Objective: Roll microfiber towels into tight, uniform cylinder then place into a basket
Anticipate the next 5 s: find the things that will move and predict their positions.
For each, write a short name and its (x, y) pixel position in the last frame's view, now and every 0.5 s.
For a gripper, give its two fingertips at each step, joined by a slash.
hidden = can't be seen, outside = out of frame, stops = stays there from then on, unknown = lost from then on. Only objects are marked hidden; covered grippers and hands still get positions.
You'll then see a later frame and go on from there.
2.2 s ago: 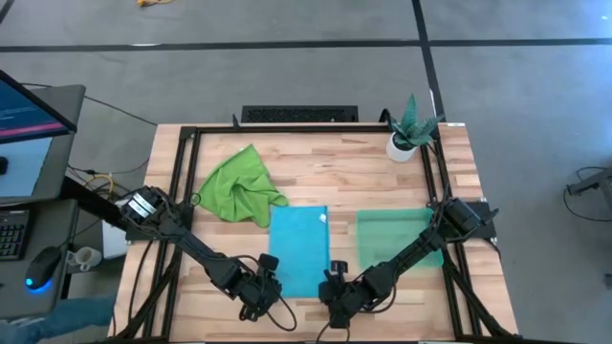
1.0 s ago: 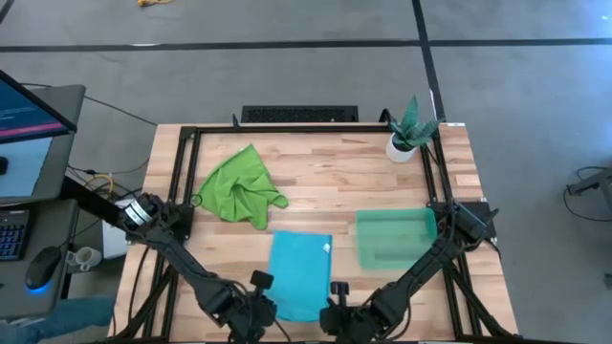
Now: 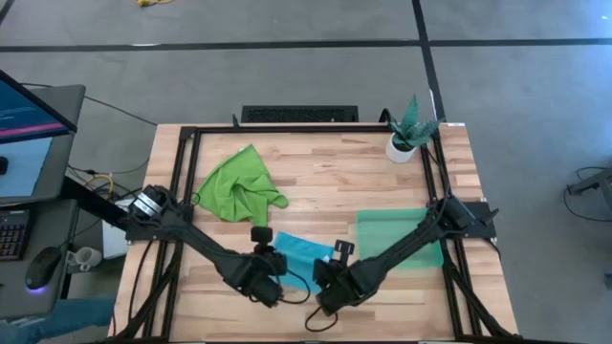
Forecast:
robot's left gripper: (274, 249)/(274, 249) (275, 245)/(275, 246) (271, 239)/(270, 245) (269, 247)/(269, 252) (275, 254)/(275, 255) (278, 253)/(278, 253) (266, 255)/(266, 255) (274, 267)/(274, 267) (281, 272)/(281, 272) (284, 266)/(284, 266) (278, 266)/(278, 266)
robot's right gripper: (326, 268)/(326, 268) (326, 263)/(326, 263) (326, 261)/(326, 261) (325, 261)/(326, 259) (328, 263)/(332, 254) (328, 282)/(331, 273) (318, 298)/(320, 290) (315, 293)/(317, 285) (312, 288)/(314, 283) (312, 288)/(312, 287) (318, 291)/(318, 291)

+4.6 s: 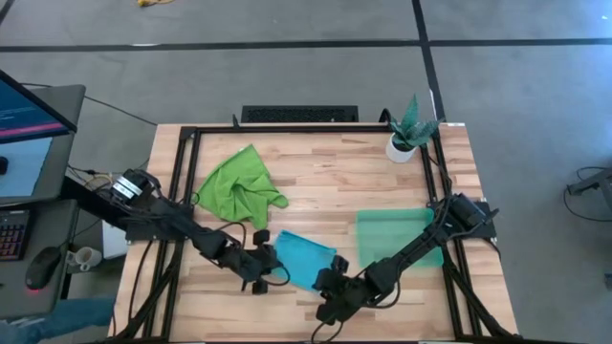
robot's left gripper: (283, 265)/(283, 265) (278, 268)/(278, 268) (272, 280)/(272, 280) (269, 274)/(269, 274) (275, 277)/(275, 277) (273, 284)/(273, 284) (274, 281)/(272, 289) (275, 279)/(273, 288) (271, 282)/(268, 290) stops
robot's right gripper: (312, 288)/(312, 288) (319, 292)/(319, 291) (320, 289)/(321, 289) (324, 289)/(324, 288) (330, 296)/(330, 295) (325, 300)/(325, 296) (327, 307)/(325, 293) (325, 300)/(325, 286) (318, 301)/(317, 288) (317, 297)/(317, 285) (315, 291)/(316, 282)

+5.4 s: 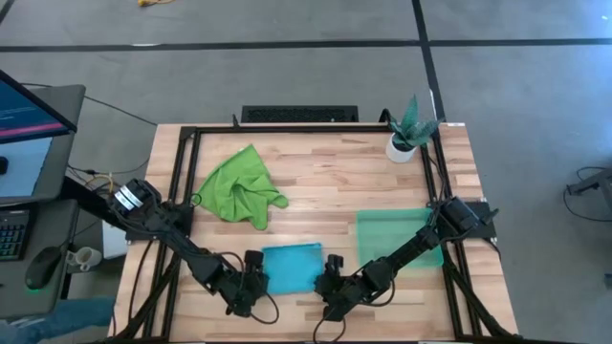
blue microfiber towel: (293, 269) (293, 269) (293, 271) (292, 286) (287, 294) (286, 289) (283, 283) (281, 275) (279, 269) (277, 265) (276, 263)
robot's left gripper: (269, 279)/(265, 295) (271, 282)/(267, 300) (271, 281)/(270, 296) (269, 299)/(268, 300) (260, 311)/(260, 313) (259, 309)/(259, 310) (261, 308)/(261, 309) (264, 304)/(264, 305) (265, 299)/(265, 301) (262, 295)/(261, 306) (262, 286)/(262, 297)
robot's right gripper: (316, 291)/(316, 283) (316, 291)/(316, 283) (317, 292)/(317, 285) (319, 309)/(319, 308) (314, 319)/(314, 318) (308, 305)/(308, 304) (301, 291)/(302, 290) (299, 271)/(300, 271) (301, 265)/(302, 264) stops

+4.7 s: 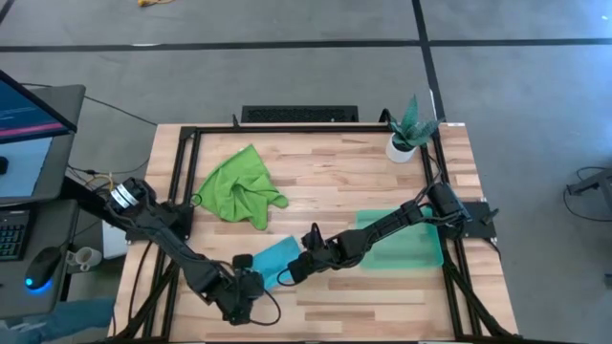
blue microfiber towel: (276, 264) (276, 263) (276, 263) (276, 264) (276, 265) (276, 266) (276, 266) (277, 268) (280, 276) stops
robot's left gripper: (258, 285)/(258, 296) (273, 290)/(272, 301) (266, 277)/(267, 286) (260, 284)/(261, 292) stops
robot's right gripper: (302, 264)/(302, 264) (302, 264)/(303, 264) (303, 265)/(303, 265) (299, 267)/(300, 266) (298, 273)/(303, 269) (299, 271)/(304, 266) (305, 258)/(311, 253) (308, 274)/(310, 265) (301, 299)/(300, 289) (300, 305)/(297, 292) (300, 305)/(297, 292)

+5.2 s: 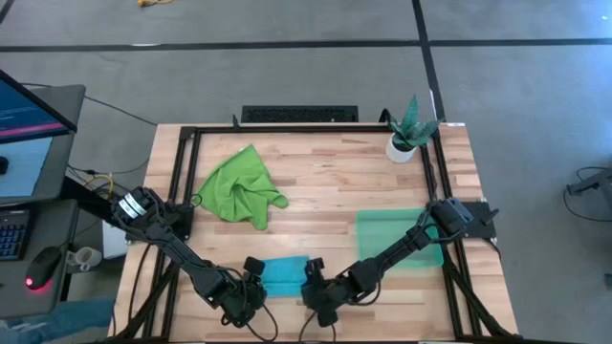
blue microfiber towel: (281, 277) (279, 274) (279, 273) (278, 272) (278, 272) (278, 274) (279, 280) (280, 288) (279, 293) (272, 288) (270, 286)
robot's left gripper: (259, 285)/(256, 293) (260, 286)/(258, 294) (256, 289)/(254, 297) (259, 285)/(256, 298) (257, 279)/(255, 292) (256, 280)/(254, 287) (252, 294)/(252, 294) (248, 292)/(248, 293) (244, 308)/(244, 308) (243, 304)/(243, 304) (241, 294)/(241, 300)
robot's right gripper: (303, 299)/(301, 286) (303, 289)/(304, 278) (304, 287)/(305, 279) (304, 287)/(305, 279) (304, 287)/(304, 279) (305, 290)/(306, 283) (308, 307)/(308, 306) (304, 304)/(304, 303) (305, 313)/(305, 312) (301, 296)/(301, 296) (299, 294)/(300, 293)

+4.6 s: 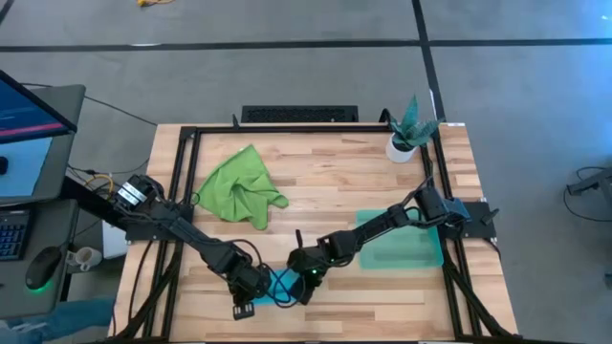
robot's left gripper: (244, 303)/(244, 304) (240, 292)/(239, 300) (233, 284)/(232, 292) (256, 300)/(254, 306) (251, 284)/(251, 287) (246, 287)/(246, 290) stops
robot's right gripper: (300, 295)/(301, 294) (299, 294)/(300, 293) (299, 293)/(300, 292) (299, 293)/(299, 292) (298, 293)/(299, 292) (293, 294)/(296, 291) (293, 296)/(297, 290) (299, 282)/(302, 277) (296, 291)/(297, 284) (286, 295)/(288, 288) (290, 286)/(293, 281)

